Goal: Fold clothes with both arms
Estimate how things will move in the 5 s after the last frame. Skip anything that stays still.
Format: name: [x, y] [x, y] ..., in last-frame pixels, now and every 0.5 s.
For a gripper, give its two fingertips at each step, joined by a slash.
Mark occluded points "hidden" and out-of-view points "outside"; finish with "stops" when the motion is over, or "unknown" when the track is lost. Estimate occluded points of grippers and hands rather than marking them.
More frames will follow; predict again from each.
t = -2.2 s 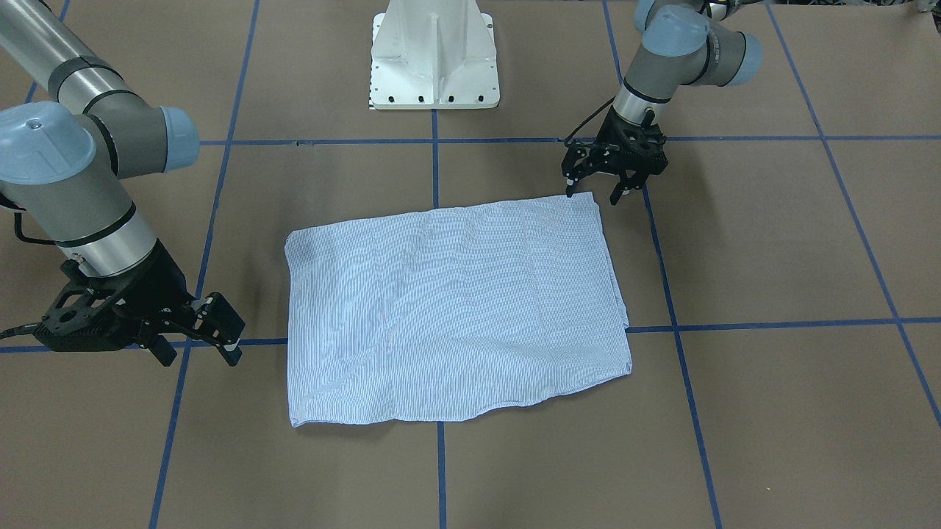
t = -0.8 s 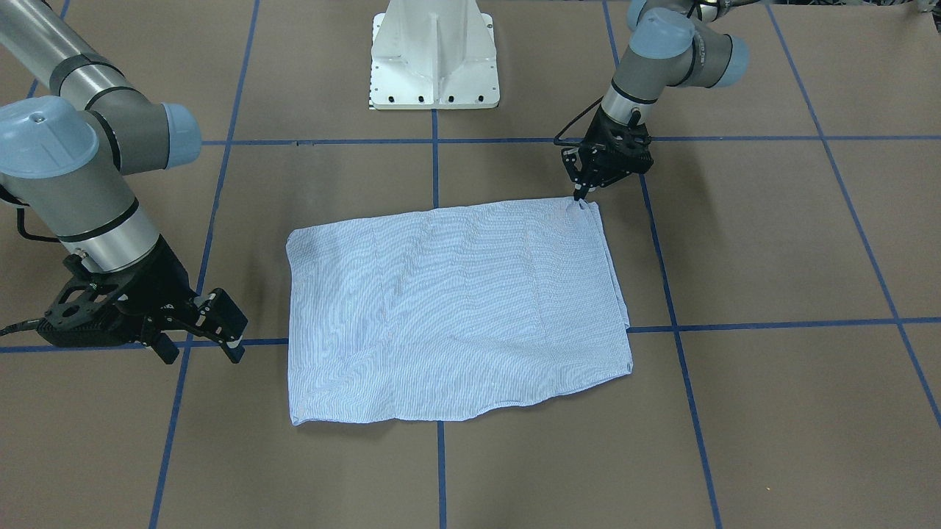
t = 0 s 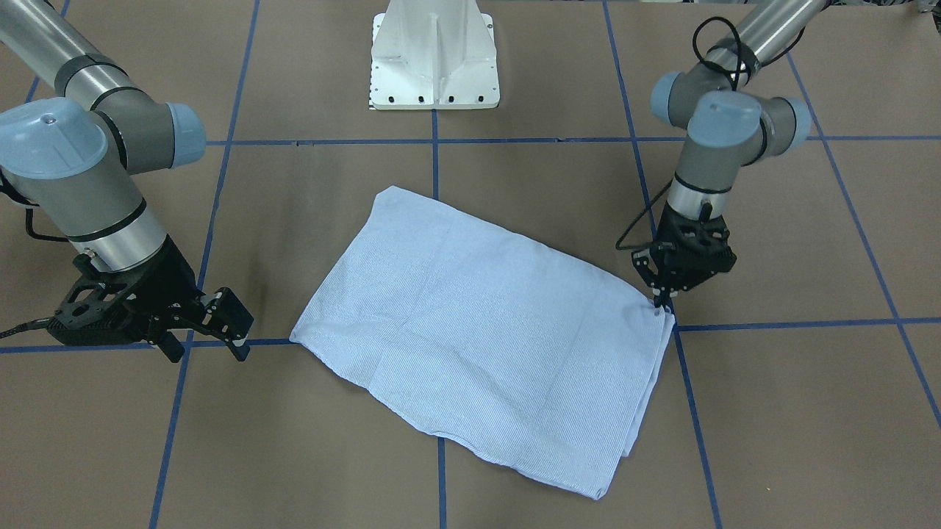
light blue striped cloth: [490, 341] [470, 359] [458, 372] stops
robot's left gripper: [660, 311]/[659, 311] [630, 437]/[629, 437] [591, 469]/[590, 469] [630, 442]/[586, 431] [656, 353]/[596, 336] [602, 282]/[549, 270] [546, 225]/[502, 222] [513, 200]/[476, 200] [500, 197]/[469, 198] [509, 211]/[477, 212] [497, 222]/[469, 223]
robot's right gripper: [244, 356]/[183, 358] [246, 355]/[186, 357] [251, 351]/[192, 353] [283, 337]/[225, 338] [365, 261]/[316, 251] [391, 249]/[351, 233] stops

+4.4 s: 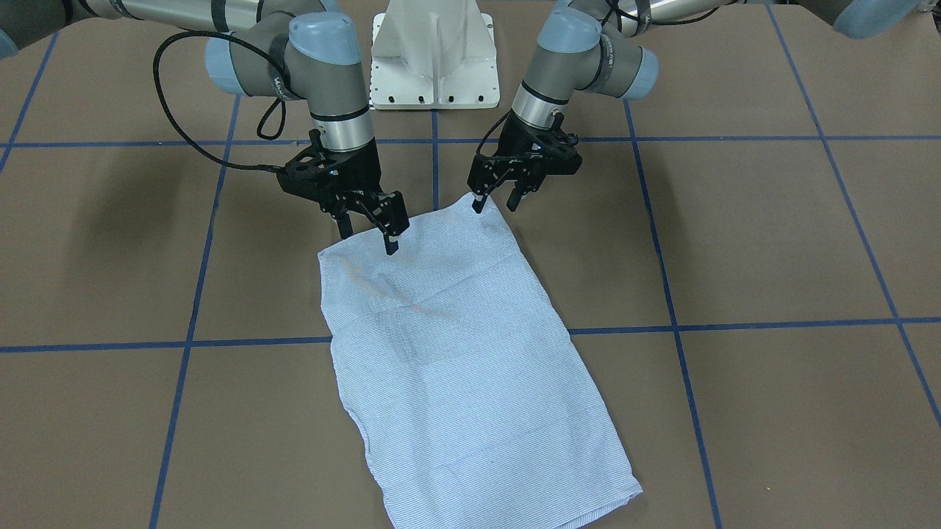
robot's left gripper: [508, 210]/[476, 211] [498, 221]/[470, 222] [489, 226]/[471, 227] [477, 220]/[477, 220] stops
robot's right gripper: [391, 253]/[349, 238] [391, 253]/[349, 238] [392, 251]/[350, 237] [398, 242]/[361, 227] [392, 238]/[362, 222] [385, 247]/[358, 231] [384, 251]/[358, 235] [383, 254]/[357, 237] [387, 257]/[361, 240] [392, 260]/[369, 244] [381, 258]/[378, 256]

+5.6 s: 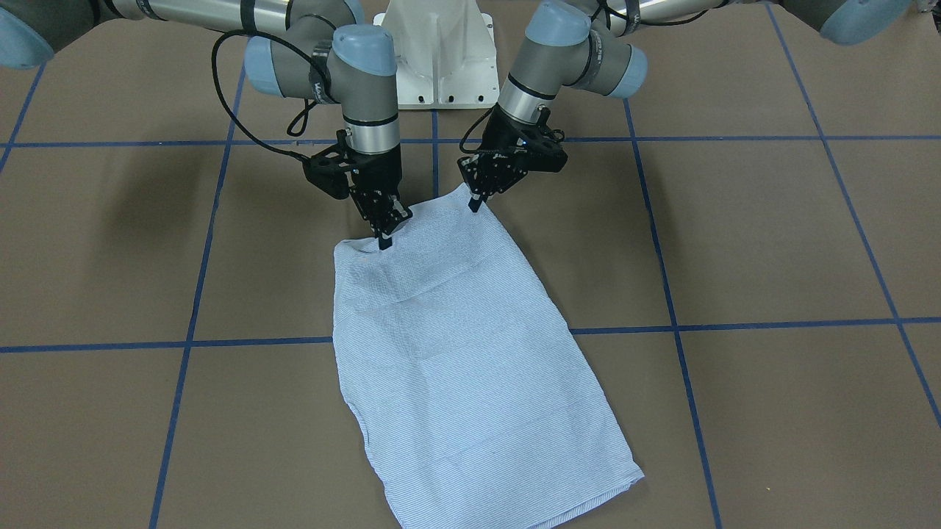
light blue striped cloth: [470, 367] [439, 282] [409, 203] [413, 236] [414, 260] [413, 271] [413, 276] [413, 282] stops
robot's left gripper: [474, 210]/[473, 210] [475, 142]/[475, 142] [481, 93]/[480, 93] [480, 157]/[480, 157] [492, 240]/[492, 240] [506, 291]/[505, 291] [507, 309]/[504, 309] [552, 299]/[507, 291] [635, 252]/[577, 235] [800, 246]/[733, 224] outside/[874, 207]
robot's right gripper: [384, 247]/[383, 246] [370, 139]/[368, 138] [347, 84]/[346, 83] [370, 152]/[368, 151] [370, 239]/[368, 238] [377, 284]/[375, 283] [379, 302]/[376, 300] [366, 302]/[323, 286] [247, 261]/[181, 251] [27, 243]/outside outside

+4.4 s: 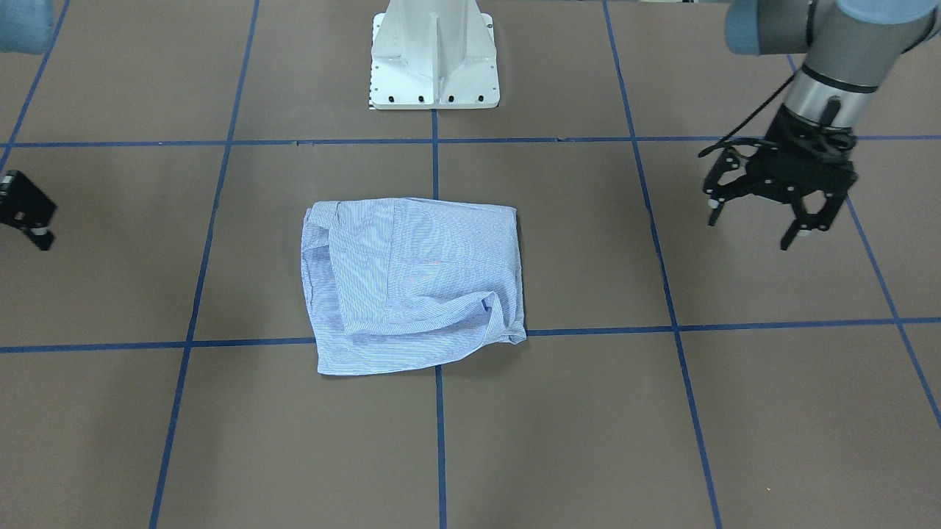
robot's left gripper: [778, 246]/[712, 224] [939, 233]/[862, 210] outside outside outside outside outside outside outside stops
robot's right gripper: [56, 246]/outside outside outside outside outside outside outside outside stops

